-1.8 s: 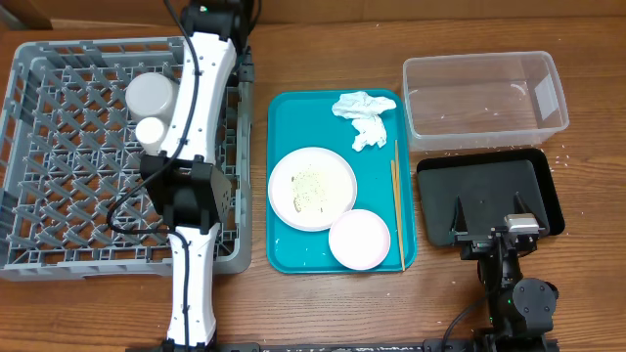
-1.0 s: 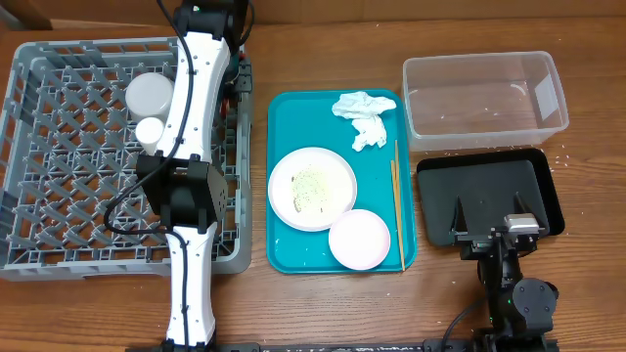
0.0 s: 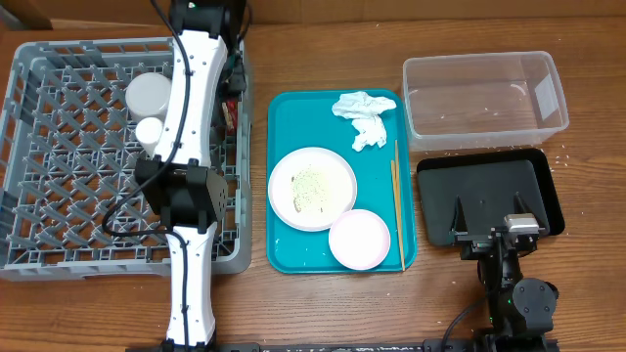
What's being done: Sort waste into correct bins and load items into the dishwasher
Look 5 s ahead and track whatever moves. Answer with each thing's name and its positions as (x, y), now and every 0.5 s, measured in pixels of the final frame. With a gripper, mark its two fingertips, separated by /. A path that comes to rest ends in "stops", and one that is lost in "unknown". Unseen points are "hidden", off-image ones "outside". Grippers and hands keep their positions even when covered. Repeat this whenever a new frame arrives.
robot's left gripper: (204, 99)/(221, 97) (257, 73)/(286, 69) (343, 83)/(387, 101) (353, 64)/(387, 80) (347, 87)/(378, 105) (323, 84)/(366, 95) (138, 65)/(194, 47) (113, 93)/(165, 69) (89, 104)/(138, 74) stops
robot's right gripper: (457, 199)/(513, 195) (457, 199)/(512, 195) (457, 199)/(512, 195) (457, 199)/(512, 195) (457, 199)/(513, 195) (457, 199)/(513, 195) (457, 199)/(513, 195) (461, 196)/(517, 192) (427, 277)/(471, 220) (517, 202)/(570, 161) (416, 42)/(470, 24)

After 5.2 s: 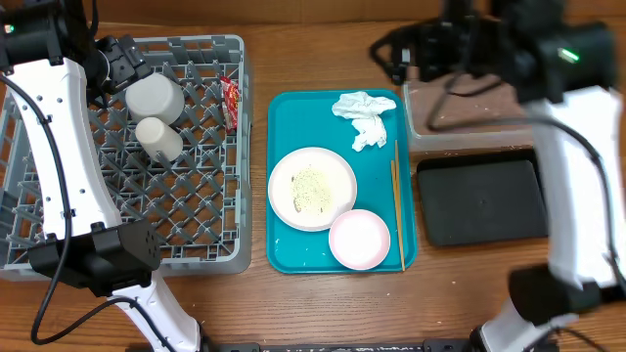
larger crumpled white napkin: (363, 105) (363, 105) (363, 105) (361, 105) (359, 106) (358, 107) (358, 107) (357, 107) (356, 103) (421, 67) (469, 85)
robot's right gripper: (368, 54)/(415, 37) (331, 81)/(375, 80) (338, 97)/(373, 109) (345, 91)/(369, 109) (352, 100)/(372, 118) (356, 106)/(372, 120) (353, 101)/(372, 120) (358, 109)/(367, 118) (364, 106)/(364, 106) (441, 39)/(441, 39) (471, 45)/(499, 81)

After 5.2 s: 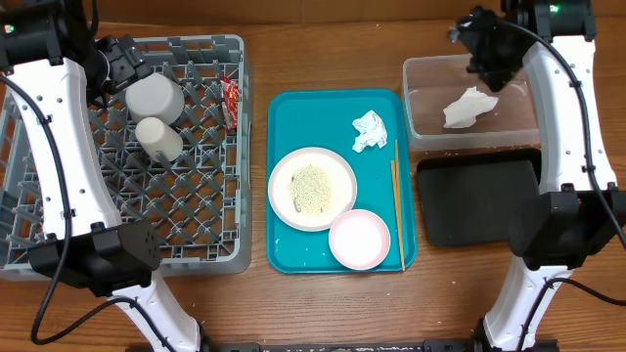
smaller crumpled white napkin: (370, 131) (370, 131) (370, 131) (370, 133) (370, 135) (415, 80) (448, 97) (454, 103) stops
robot's right gripper: (451, 40)/(479, 74) (352, 86)/(377, 98) (358, 117)/(386, 126) (359, 125)/(385, 133) (374, 138)/(374, 138) (407, 66)/(407, 67) (445, 57)/(478, 95) (413, 62)/(456, 93) (313, 174)/(363, 168) (301, 222)/(351, 220) (365, 132)/(417, 149)

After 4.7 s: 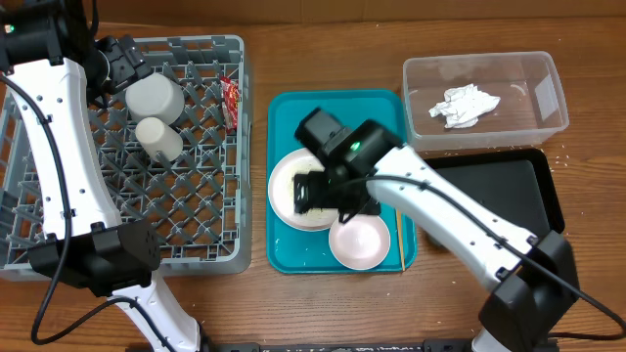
pink bowl: (359, 240) (359, 240) (359, 240) (359, 240) (359, 240) (359, 240) (353, 239) (348, 237) (341, 217) (278, 156) (201, 150)
robot's left gripper: (90, 105)/(139, 74) (90, 105)/(139, 74) (148, 102)/(188, 68) (314, 144)/(368, 147) (341, 208)/(385, 218) (367, 239)/(402, 245) (369, 251)/(390, 257) (371, 255)/(371, 255) (383, 237)/(383, 237) (294, 139)/(294, 139) (215, 130)/(215, 130)
robot's right gripper: (304, 209)/(355, 210) (440, 102)/(488, 132) (518, 97)/(557, 139) stops

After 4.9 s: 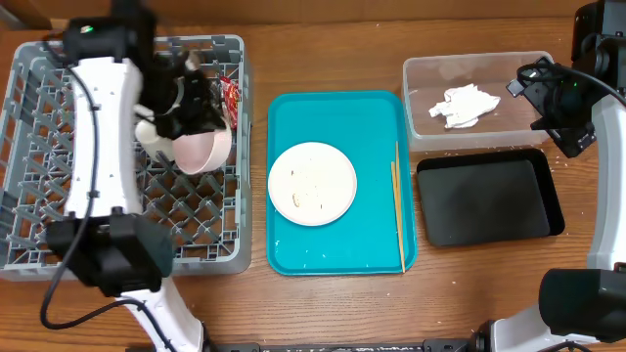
pink bowl: (202, 145) (196, 169) (190, 179) (184, 179) (153, 171) (166, 183) (169, 180) (171, 179) (169, 180) (164, 183) (164, 184)
robot's left gripper: (225, 126)/(225, 126) (180, 148)/(180, 148) (192, 161)/(192, 161) (174, 160)/(174, 160) (154, 154)/(154, 154) (172, 166)/(172, 166) (172, 158)/(172, 158) (172, 162)/(172, 162) (172, 160)/(172, 160) (162, 161)/(162, 161) (170, 172)/(170, 172)

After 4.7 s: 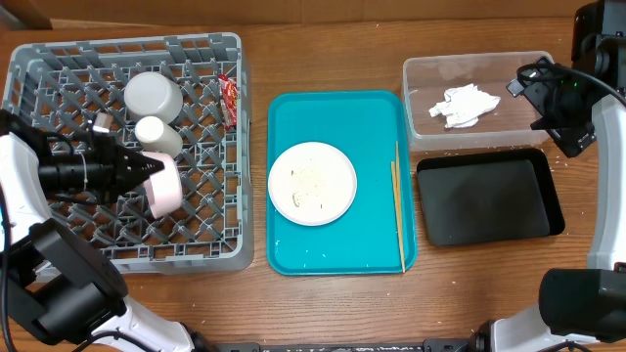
red snack wrapper: (228, 101) (228, 101) (228, 101) (228, 101) (228, 101) (228, 101) (228, 101) (228, 101) (229, 105) (233, 122) (238, 153)
larger crumpled white napkin: (469, 108) (469, 108) (469, 108) (469, 108) (469, 108) (469, 108) (469, 108) (469, 108) (469, 108) (473, 108) (484, 109)
smaller crumpled white napkin: (455, 103) (455, 103) (455, 103) (455, 103) (455, 103) (455, 103) (455, 103) (455, 103) (455, 103) (459, 103) (469, 104)
pink bowl: (162, 184) (166, 183) (169, 183) (165, 184) (161, 186) (162, 182) (163, 180) (164, 182) (154, 188) (129, 201) (99, 206)
pale grey bowl: (153, 98) (153, 98) (153, 98) (153, 98) (153, 98) (153, 98) (153, 98) (153, 98) (154, 99) (162, 105) (176, 117)
white cup: (158, 138) (158, 138) (158, 138) (158, 138) (158, 138) (158, 138) (158, 138) (158, 138) (158, 140) (157, 146) (155, 156)
wooden chopstick: (399, 196) (399, 196) (399, 196) (399, 196) (399, 196) (399, 196) (399, 196) (399, 196) (399, 196) (402, 199) (411, 208)
clear plastic bin: (484, 101) (484, 101) (484, 101) (484, 101) (484, 101) (484, 101) (484, 101) (484, 101) (484, 101) (490, 101) (506, 103)
robot's left gripper: (163, 167)/(163, 167) (170, 167)/(170, 167) (167, 166)/(167, 166) (168, 169)/(168, 168) (158, 171)/(158, 171) (157, 164)/(157, 164) (167, 170)/(167, 170) (166, 170)/(166, 169) (152, 192)/(155, 179) (112, 204)/(123, 183) (81, 223)/(112, 178)

